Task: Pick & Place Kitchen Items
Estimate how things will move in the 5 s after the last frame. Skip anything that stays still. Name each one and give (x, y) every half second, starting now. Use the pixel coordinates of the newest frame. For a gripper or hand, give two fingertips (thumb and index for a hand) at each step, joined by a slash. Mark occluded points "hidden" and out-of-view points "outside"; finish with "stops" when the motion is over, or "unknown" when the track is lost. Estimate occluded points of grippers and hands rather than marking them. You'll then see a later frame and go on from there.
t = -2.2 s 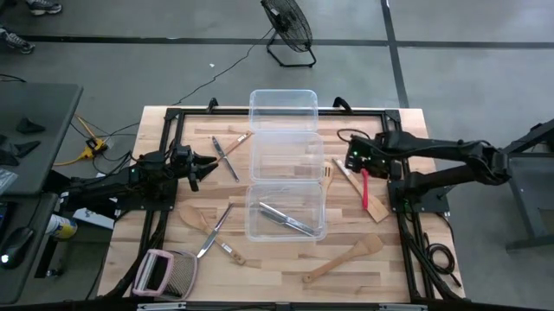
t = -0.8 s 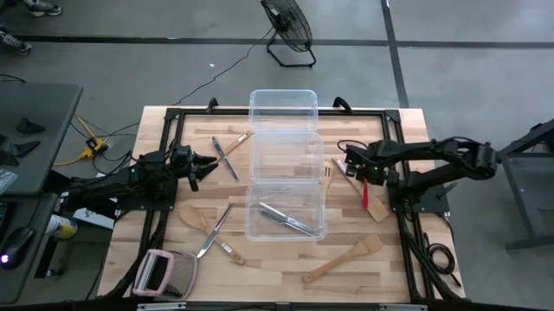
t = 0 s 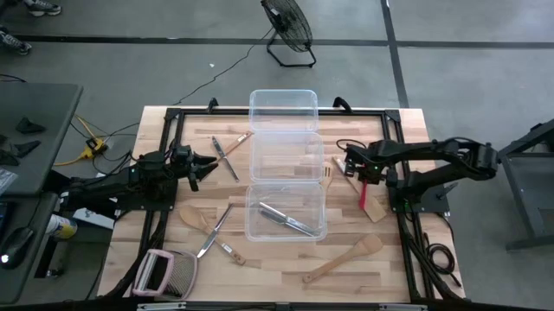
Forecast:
red silicone spatula: (364, 184) (355, 169) (347, 154) (339, 127) (320, 100) (301, 93) (293, 100) (292, 101) (293, 102) stops
human hand: outside outside outside outside outside (338, 294)/(363, 286) (324, 292)/(348, 285) (316, 289)/(336, 281) stops
robot's right gripper: (366, 185)/(366, 185) (359, 179)/(359, 179) (345, 153)/(345, 153) (336, 128)/(336, 128) (318, 100)/(318, 100) (298, 93)/(298, 93) (291, 101)/(291, 101) (292, 102)/(292, 102) (293, 105)/(293, 105) stops

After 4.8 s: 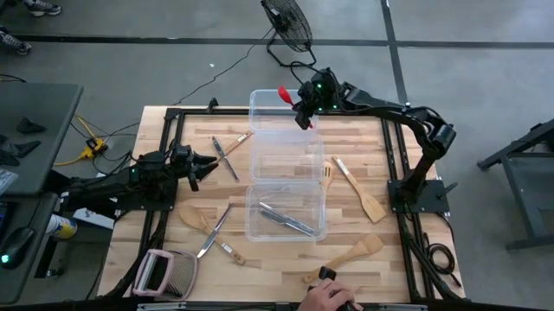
red silicone spatula: (294, 106) (293, 106) (284, 116) (277, 124) stops
human hand: (315, 290)/(334, 282) (315, 290)/(334, 282) (319, 294)/(339, 285) (326, 299)/(346, 291) (338, 308)/(353, 302) outside outside outside outside outside outside
robot's right gripper: (294, 108)/(294, 107) (293, 109)/(293, 108) (292, 108)/(294, 105) (292, 100)/(295, 95) (302, 108)/(306, 103) (317, 122)/(322, 118) (339, 140)/(343, 136) (354, 159)/(359, 155) (356, 174)/(364, 168) (356, 190)/(363, 183) (352, 185)/(361, 179)

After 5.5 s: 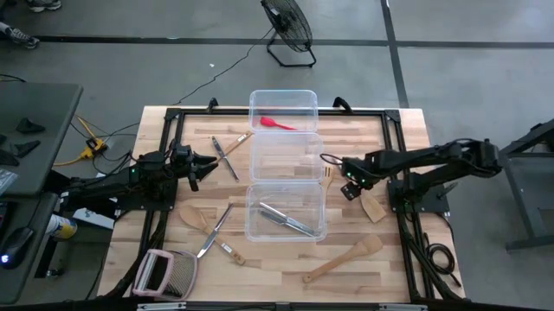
flat wooden spatula with white label: (361, 191) (361, 191) (361, 191) (360, 188) (356, 178) (354, 169) (352, 160) (351, 157) (350, 156) (347, 148) (341, 130)
robot's right gripper: (353, 191)/(362, 185) (356, 193)/(362, 189) (359, 192)/(362, 190) (358, 187)/(360, 186) (354, 176)/(357, 175) (351, 162)/(354, 161) (351, 160)/(353, 159) (349, 160)/(352, 158) (348, 159)/(351, 157) (347, 154)/(349, 152) (340, 135)/(343, 132)

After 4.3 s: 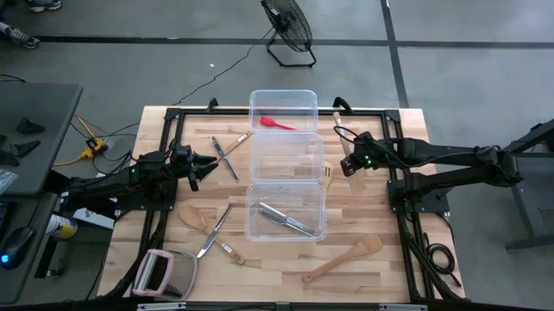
flat wooden spatula with white label: (349, 155) (345, 138) (333, 120) (311, 98) (289, 84) (283, 92) (280, 99) (281, 102) (278, 112) stops
human hand: outside outside outside outside outside (296, 306)/(318, 300) (293, 299)/(318, 296) (291, 295)/(320, 292) (293, 296)/(322, 293) (309, 304)/(332, 302) outside
robot's right gripper: (347, 158)/(350, 156) (344, 141)/(347, 139) (334, 124)/(337, 122) (315, 103)/(318, 100) (292, 88)/(295, 85) (284, 97)/(287, 95) (283, 104)/(285, 101) (283, 108)/(286, 105) (283, 110)/(288, 105) (289, 107)/(294, 102) (316, 120)/(322, 117)

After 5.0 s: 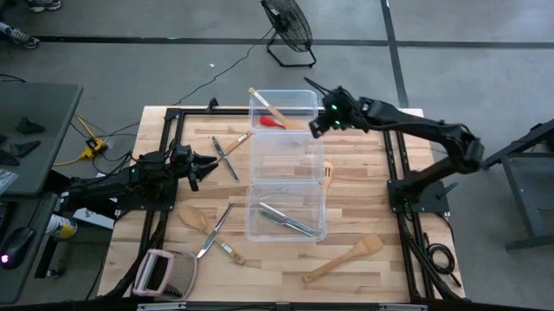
slotted wooden spoon: (324, 194) (324, 194) (324, 194) (324, 194) (324, 194) (324, 194) (324, 194) (323, 194) (322, 195) (324, 197) (334, 199)
robot's right gripper: (316, 120)/(322, 117) (342, 150)/(348, 149) (340, 177)/(353, 174) (329, 189)/(343, 188) (322, 194)/(335, 195) (323, 193)/(337, 193) (323, 193)/(337, 190) (323, 191)/(332, 180) (322, 201)/(323, 186) (327, 205)/(328, 191) (336, 207)/(340, 194)

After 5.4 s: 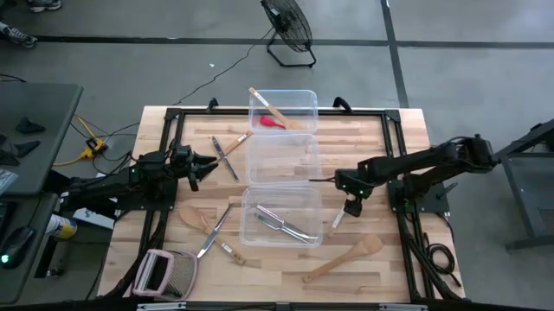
robot's right gripper: (350, 207)/(356, 194) (348, 210)/(356, 199) (345, 202)/(360, 202) (346, 200)/(361, 205) (341, 193)/(355, 200) (339, 194)/(351, 200) (346, 198)/(354, 200) (351, 201)/(356, 202) (352, 201)/(355, 202) (354, 202)/(357, 203) (357, 190)/(360, 190)

